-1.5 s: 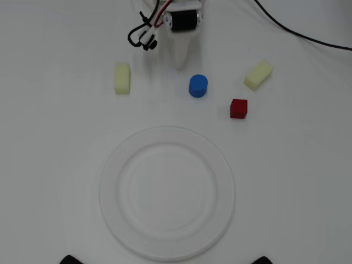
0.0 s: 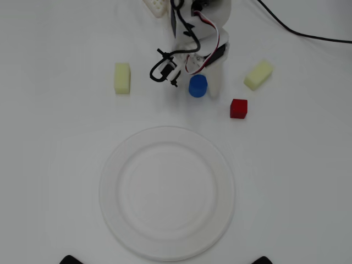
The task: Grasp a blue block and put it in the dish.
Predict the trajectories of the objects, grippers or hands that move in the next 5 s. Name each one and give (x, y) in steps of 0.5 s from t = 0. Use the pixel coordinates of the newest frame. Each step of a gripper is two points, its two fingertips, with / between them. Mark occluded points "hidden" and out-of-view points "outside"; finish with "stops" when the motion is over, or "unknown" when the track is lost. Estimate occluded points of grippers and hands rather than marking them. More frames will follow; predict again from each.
blue cylindrical block: (198, 86) (198, 86) (197, 85) (196, 86) (177, 97) (159, 132) (151, 162) (151, 185) stops
gripper: (193, 68)/(213, 92) (193, 72)/(208, 91) (194, 77)/(207, 92) (194, 78)/(198, 84) (178, 89)/(182, 95) (163, 136)/(166, 142) (162, 153)/(166, 160) (167, 156)/(181, 184) (167, 122)/(182, 153) (172, 48)/(184, 74) (175, 51)/(186, 73)

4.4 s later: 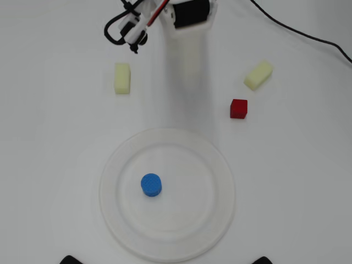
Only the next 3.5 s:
gripper: (173, 55)/(187, 83) (172, 49)/(183, 72) (171, 63)/(184, 84) (171, 60)/(172, 60) (163, 57)/(163, 57) stops

